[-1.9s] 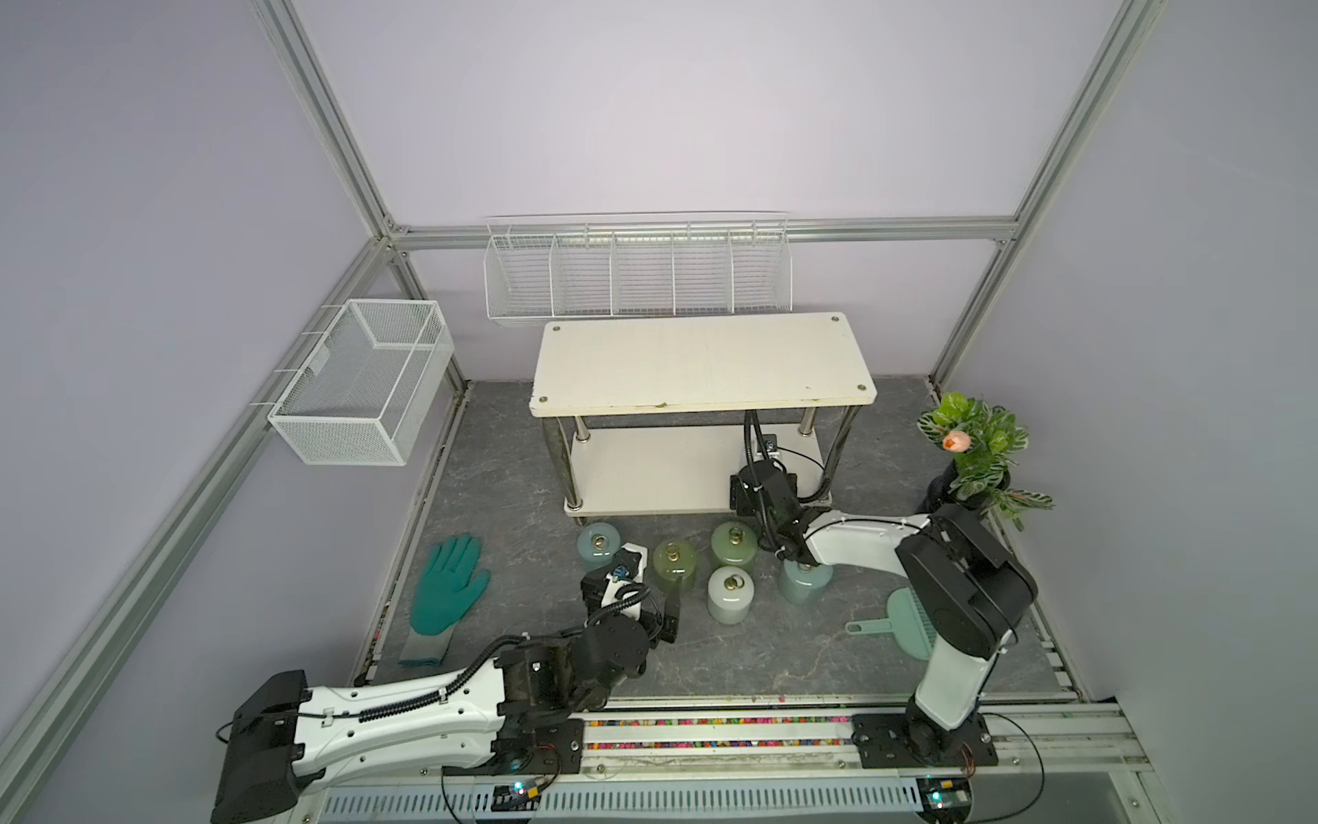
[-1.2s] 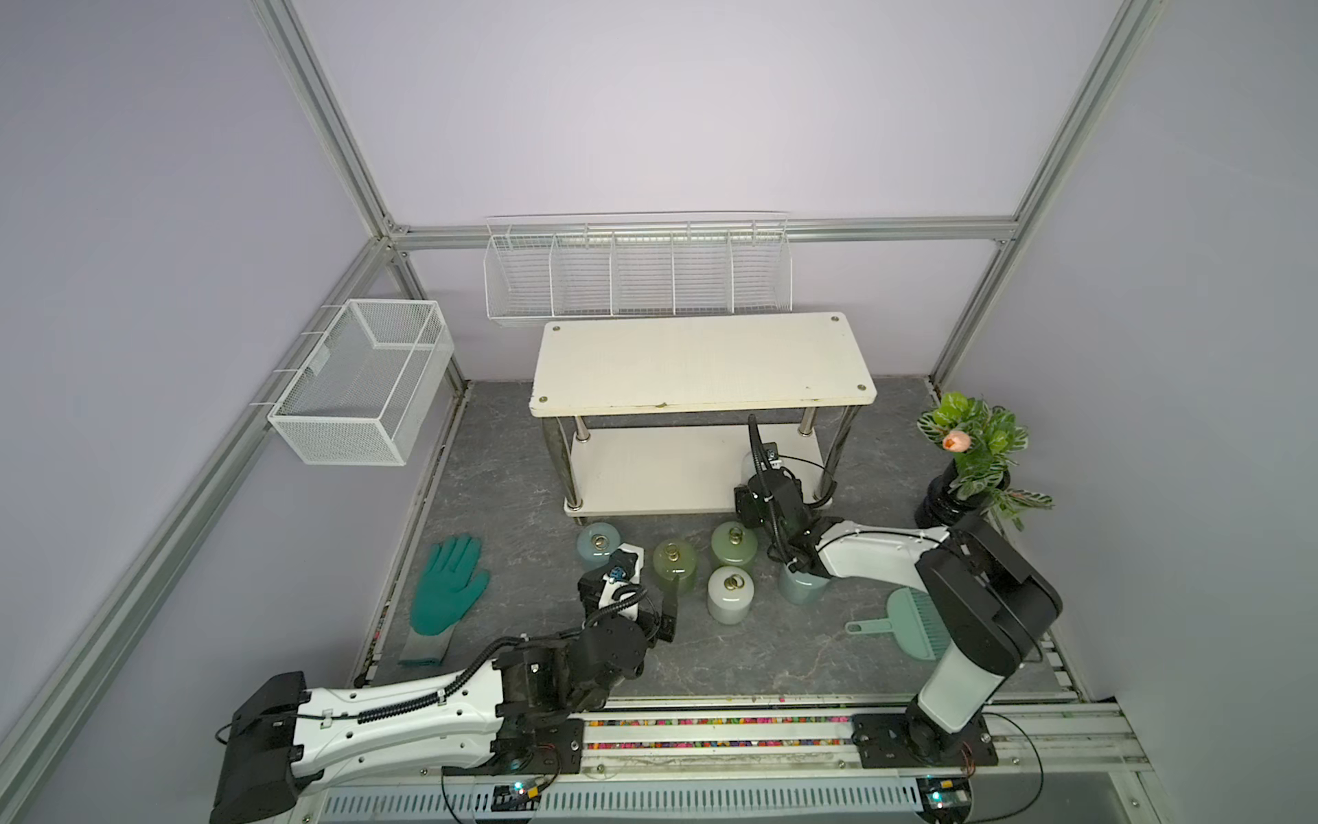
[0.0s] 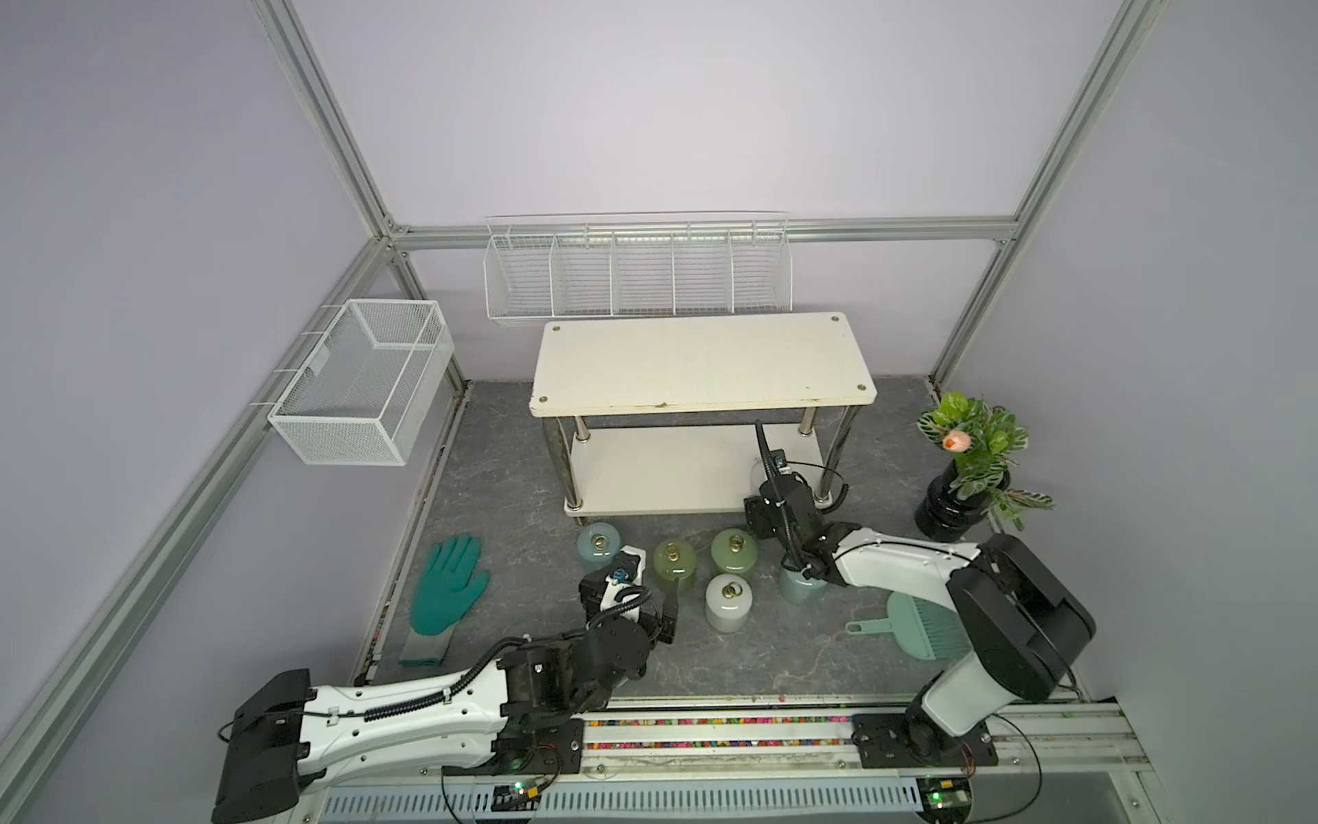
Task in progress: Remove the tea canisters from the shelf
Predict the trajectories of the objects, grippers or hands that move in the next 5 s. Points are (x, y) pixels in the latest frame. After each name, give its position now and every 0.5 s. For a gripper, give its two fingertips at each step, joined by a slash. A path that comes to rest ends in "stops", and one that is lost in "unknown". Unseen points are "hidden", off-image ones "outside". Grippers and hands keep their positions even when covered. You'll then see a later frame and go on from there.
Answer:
white tea canister: (772, 478) (781, 484) (788, 489) (794, 494) (803, 499) (818, 505) (839, 510) (861, 517) (877, 532) (872, 546) (863, 545)
robot's right gripper: (750, 496)/(787, 490) (759, 506)/(796, 499) (765, 509)/(802, 503) (772, 514)/(811, 509) (780, 516)/(818, 512) (794, 517)/(834, 517) (813, 516)/(854, 521) (835, 517)/(876, 531) (853, 539)/(893, 556) (846, 551)/(885, 568) (841, 549)/(879, 566)

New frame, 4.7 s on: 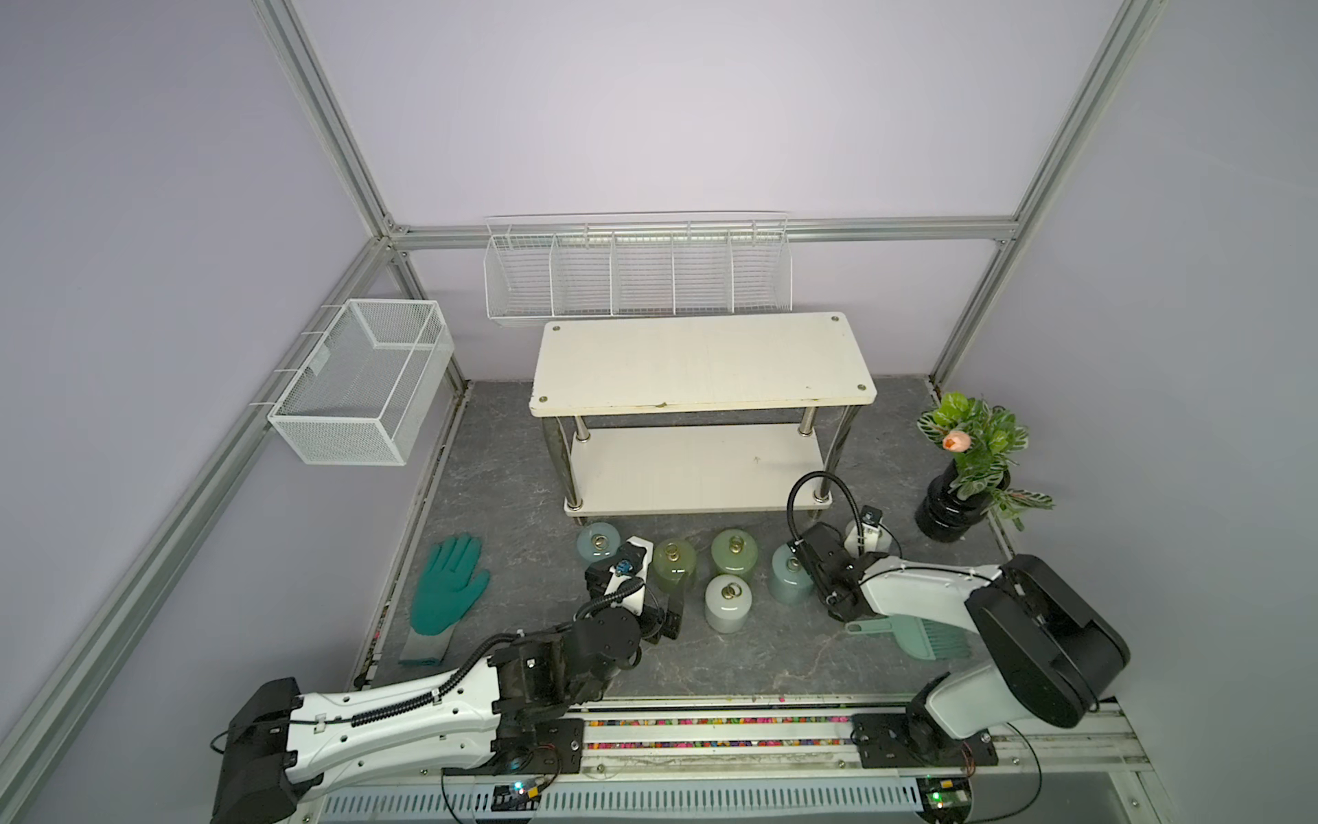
robot's left gripper: (628, 552)/(685, 575) (623, 553)/(680, 575) (620, 553)/(678, 575) (624, 555)/(681, 578) (625, 555)/(682, 578) (627, 555)/(684, 579) (623, 542)/(682, 564) (568, 530)/(633, 540) (465, 543)/(534, 521) (453, 551)/(512, 520) (446, 547)/(502, 514)
robot's right gripper: (842, 548)/(880, 565) (837, 551)/(877, 567) (830, 542)/(878, 562) (831, 542)/(875, 560) (837, 535)/(882, 556) (842, 522)/(889, 541) (827, 517)/(879, 527) (823, 519)/(877, 514) (853, 520)/(905, 519) (870, 506)/(920, 510) (870, 490)/(917, 495)

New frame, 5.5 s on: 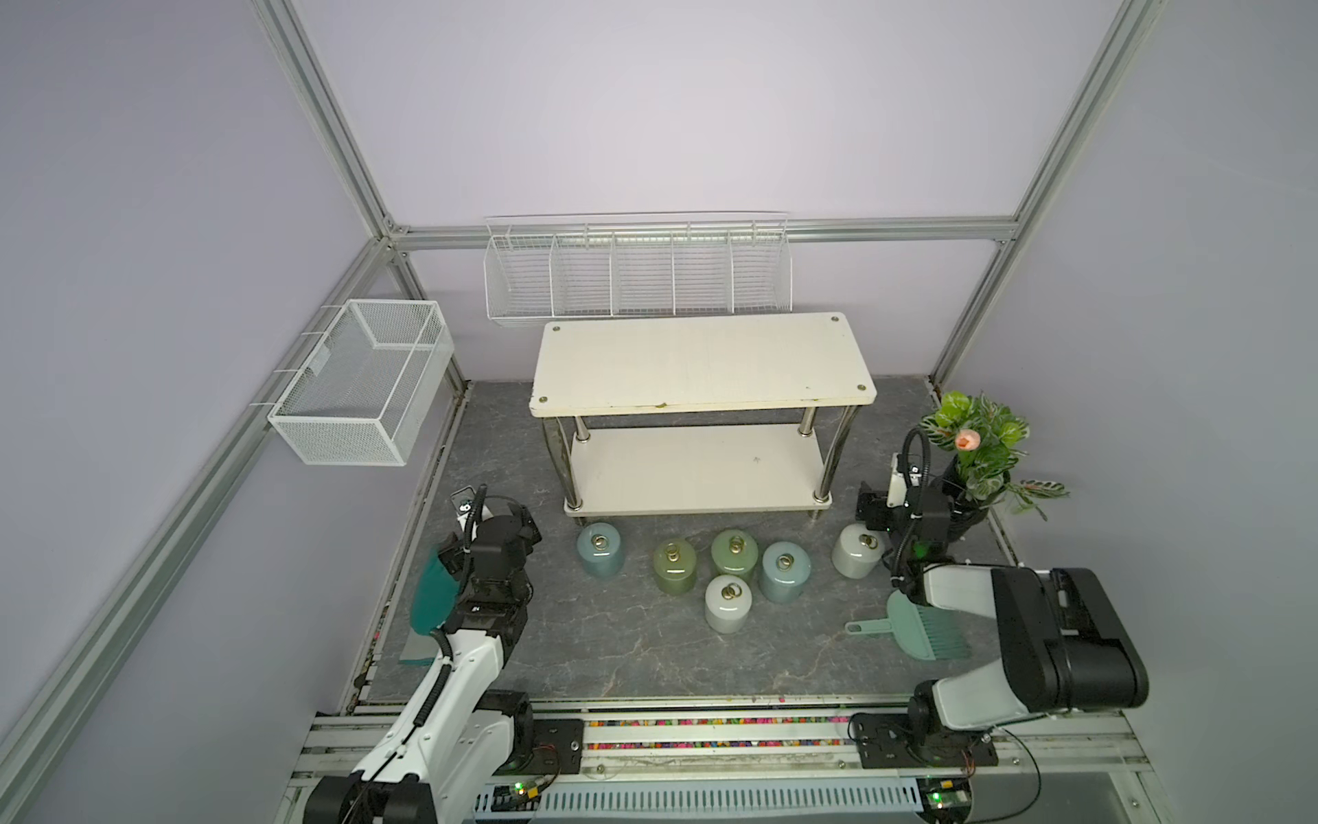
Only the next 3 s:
robot's left gripper: (454, 535)/(509, 507) (466, 521)/(521, 500) (485, 510)/(536, 494) (489, 494)/(539, 480) stops

